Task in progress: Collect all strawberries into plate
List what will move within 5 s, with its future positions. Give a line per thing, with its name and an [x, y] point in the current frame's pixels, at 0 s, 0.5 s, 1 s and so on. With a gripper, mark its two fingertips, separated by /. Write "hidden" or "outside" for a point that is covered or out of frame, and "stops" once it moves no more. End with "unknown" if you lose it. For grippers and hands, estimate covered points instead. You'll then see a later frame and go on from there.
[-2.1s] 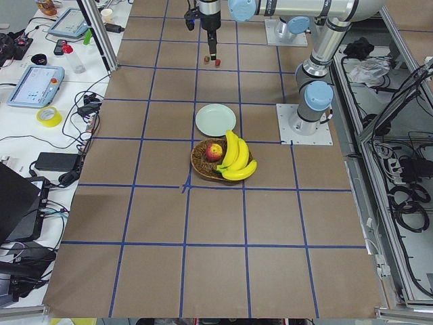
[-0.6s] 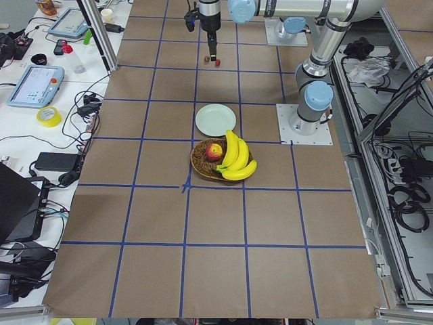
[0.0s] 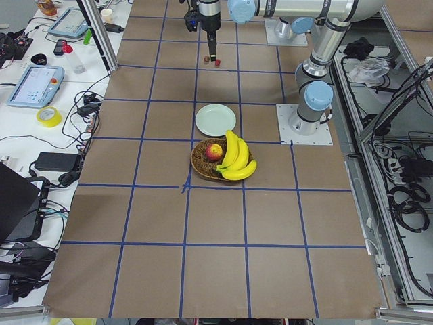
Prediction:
red strawberry: [206, 59] [206, 59] [206, 59] [206, 59] [206, 59] [206, 60] [208, 63] [214, 71] [218, 76] stops
robot's right gripper: [195, 34]/[199, 25] [197, 53]/[202, 45] [204, 62]/[209, 54] [204, 64]/[209, 57] [205, 62]/[208, 58] [201, 57]/[202, 54] [210, 70]/[210, 67] [218, 81]/[217, 78] [212, 72]/[210, 63] [212, 56]/[210, 46] [218, 63]/[215, 53]

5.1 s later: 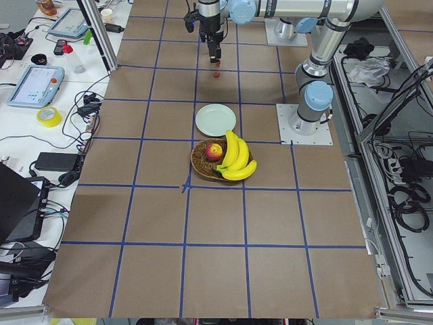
red strawberry: [218, 62] [217, 61] [224, 53] [226, 51] [226, 51] [226, 51] [226, 52] [225, 52] hidden hidden hidden
robot's right gripper: [217, 63]/[215, 54] [217, 65]/[214, 56] [217, 65]/[215, 56] [218, 59]/[215, 49] [223, 55]/[222, 45] [224, 57]/[224, 47] [226, 58]/[226, 52] [224, 58]/[225, 54] [213, 60]/[214, 57] [212, 75]/[212, 72] [212, 81]/[213, 76]

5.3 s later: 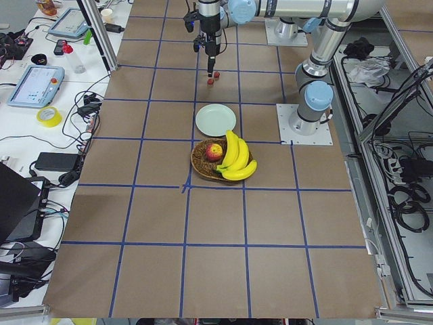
robot's right gripper: [210, 77]/[211, 69] [204, 45]/[206, 36] [208, 30]/[212, 21] [210, 28]/[215, 20] [210, 31]/[215, 22] [211, 30]/[215, 24] [212, 30]/[214, 27] [209, 29]/[210, 26] [206, 53]/[208, 50] [206, 69]/[209, 66] [205, 73]/[207, 71]

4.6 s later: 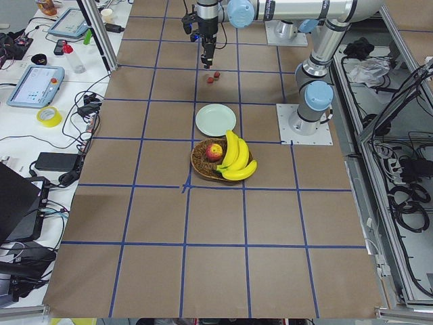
robot's left gripper: [210, 66]/[208, 54] [210, 66]/[209, 54] [210, 66]/[208, 54] [209, 65]/[208, 54] [209, 66]/[208, 54] [208, 67]/[207, 55] [208, 68]/[207, 56] [206, 70]/[206, 58] [203, 74]/[202, 61] [205, 78]/[205, 65] [207, 80]/[207, 66]
robot's right gripper: [206, 69]/[209, 67] [205, 74]/[207, 71] [203, 74]/[209, 69] [200, 58]/[206, 51] [197, 17]/[200, 9] outside outside outside stops

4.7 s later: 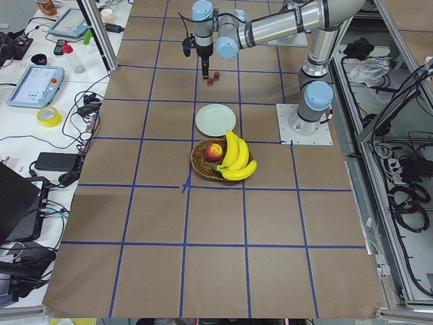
red strawberry: [210, 80] [210, 80] [210, 80] [210, 80] [210, 80] [210, 80] [208, 79] [199, 78] [194, 93] [205, 105] [216, 117]
robot's left gripper: [206, 79]/[206, 66] [207, 81]/[207, 68] [211, 86]/[208, 73] [215, 86]/[210, 75] [215, 88]/[210, 76] [215, 88]/[210, 78] [213, 85]/[211, 81] [201, 81]/[199, 77] [198, 99]/[197, 94] [211, 116]/[210, 111] [215, 123]/[214, 118]

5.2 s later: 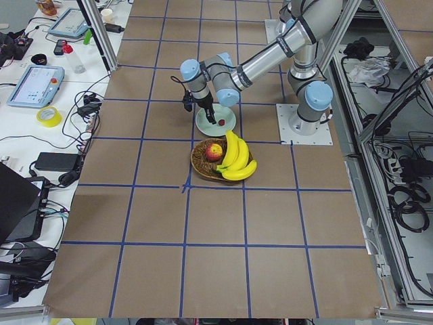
red strawberry: [221, 123] [225, 120] [229, 118] stops
red strawberry: hidden hidden [206, 74] [206, 74] [205, 74] [204, 74] [202, 73] [199, 82] [199, 103] [209, 117] [215, 125]
robot's left gripper: [215, 123]/[213, 115] [203, 111]/[200, 97] [196, 89]/[196, 75] [200, 74]/[201, 60] [203, 78]/[205, 65] [205, 79]/[206, 70] [204, 77]/[205, 72] [197, 84]/[197, 80] [199, 109]/[199, 104] [212, 122]/[212, 117] [209, 123]/[207, 110]

